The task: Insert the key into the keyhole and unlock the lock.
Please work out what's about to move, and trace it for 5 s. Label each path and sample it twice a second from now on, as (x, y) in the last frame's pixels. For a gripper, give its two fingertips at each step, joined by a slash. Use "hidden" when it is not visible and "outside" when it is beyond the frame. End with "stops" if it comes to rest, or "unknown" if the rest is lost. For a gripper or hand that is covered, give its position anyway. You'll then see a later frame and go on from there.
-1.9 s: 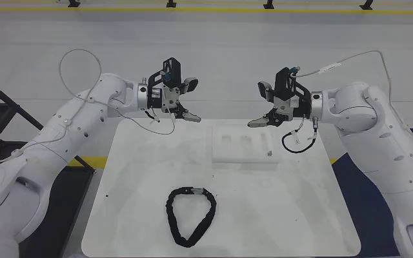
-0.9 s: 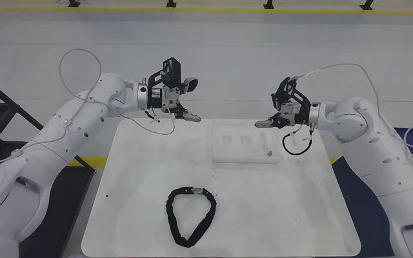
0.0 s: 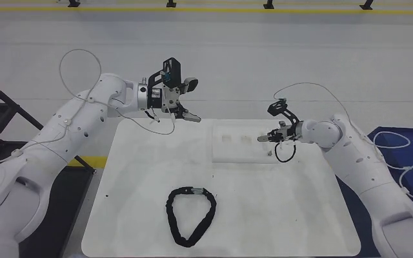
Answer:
small silver key: (270, 154) (270, 154) (270, 154) (270, 154) (270, 154) hidden hidden (263, 137) (250, 137) (249, 134) (252, 132)
robot's right gripper: (258, 140)/(279, 128) (255, 145)/(280, 142) (252, 147)/(276, 146) (251, 150)/(280, 149) (250, 152)/(277, 153) (261, 155)/(271, 155) (268, 156)/(269, 156) (265, 145)/(266, 145) (251, 139)/(251, 139) (248, 134)/(248, 134) (251, 132)/(251, 132)

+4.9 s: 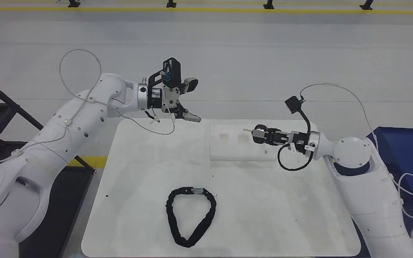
small silver key: (252, 132) (252, 132) (252, 132) (252, 132) (252, 132) (252, 132) (252, 132) (252, 132) (252, 132) (250, 134) (246, 145)
black chain lock: (191, 215) (191, 215) (191, 215) (191, 215) (191, 215) (191, 215) (191, 215) (191, 215) (192, 214) (194, 206) (201, 189)
robot's left gripper: (198, 82)/(201, 122) (196, 101)/(198, 139) (200, 137)/(194, 175) (198, 160)/(190, 196) (199, 161)/(190, 197) (198, 159)/(194, 195) (195, 170)/(192, 207) (197, 174)/(194, 205) (199, 189)/(199, 190) (203, 180)/(203, 181) (209, 171)/(209, 172)
robot's right gripper: (251, 132)/(251, 132) (251, 132)/(251, 132) (251, 132)/(251, 132) (251, 132)/(251, 132) (251, 132)/(251, 132) (251, 132)/(251, 132) (251, 132)/(251, 132) (251, 132)/(251, 132) (251, 132)/(251, 132) (251, 132)/(251, 132) (245, 148)/(245, 148)

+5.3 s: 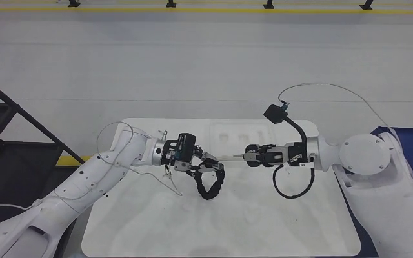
small silver key: (244, 156) (245, 157) (247, 159) (245, 164) (244, 162) (244, 161) (243, 162) (243, 162) stops
black chain lock: (210, 179) (214, 175) (216, 168) (224, 177) stops
robot's left gripper: (219, 165)/(219, 167) (223, 159)/(223, 160) (224, 158)/(224, 159) (232, 159)/(232, 161) (231, 158)/(231, 160) (232, 158)/(232, 160) (233, 160)/(233, 162) stops
robot's right gripper: (243, 157)/(243, 157) (243, 158)/(244, 158) (245, 160)/(245, 160) (243, 165)/(244, 165) (242, 162)/(243, 162) (242, 162)/(243, 162) (242, 162)/(243, 162) (242, 163)/(242, 163) (242, 162)/(242, 162) (239, 162)/(240, 162) (229, 164)/(244, 160)

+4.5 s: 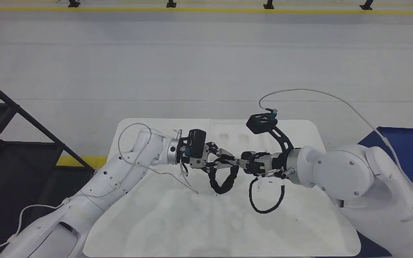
small silver key: (240, 161) (241, 159) (242, 157) (238, 151) (236, 150) hidden hidden hidden (234, 159) stops
robot's left gripper: (235, 161)/(235, 162) (235, 162)/(235, 164) (231, 158)/(231, 159) (229, 154)/(229, 155) (226, 154)/(226, 156) (228, 156)/(228, 158) (228, 156)/(228, 158) (227, 160)/(227, 161) (228, 161)/(227, 162) (228, 163)/(228, 164) (230, 166)/(230, 167)
robot's right gripper: (239, 162)/(240, 162) (229, 164)/(244, 160) (231, 182)/(258, 151) (232, 195)/(254, 158) (234, 187)/(252, 142) (228, 192)/(243, 145) (230, 191)/(242, 143) (235, 178)/(243, 140) (238, 163)/(240, 153) (235, 164)/(239, 154) (234, 161)/(235, 158)

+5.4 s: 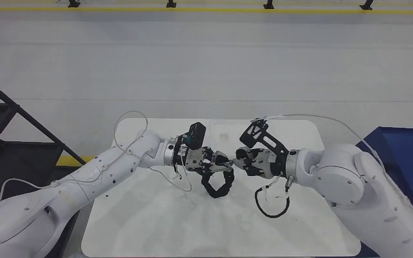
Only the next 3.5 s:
small silver key: (236, 161) (234, 162) (232, 164) (225, 168) (222, 177) (226, 179) stops
black chain lock: (217, 177) (219, 180) (223, 184) (219, 185) stops
robot's left gripper: (230, 165)/(229, 167) (227, 164)/(226, 165) (222, 165)/(222, 167) (215, 168)/(215, 170) (211, 172)/(212, 181) (207, 141)/(207, 175) (198, 103)/(199, 142) (194, 87)/(198, 123)
robot's right gripper: (234, 160)/(235, 158) (229, 165)/(238, 156) (233, 175)/(256, 144) (234, 181)/(254, 143) (236, 181)/(254, 143) (241, 169)/(255, 133) (242, 143)/(251, 106) (243, 128)/(251, 92)

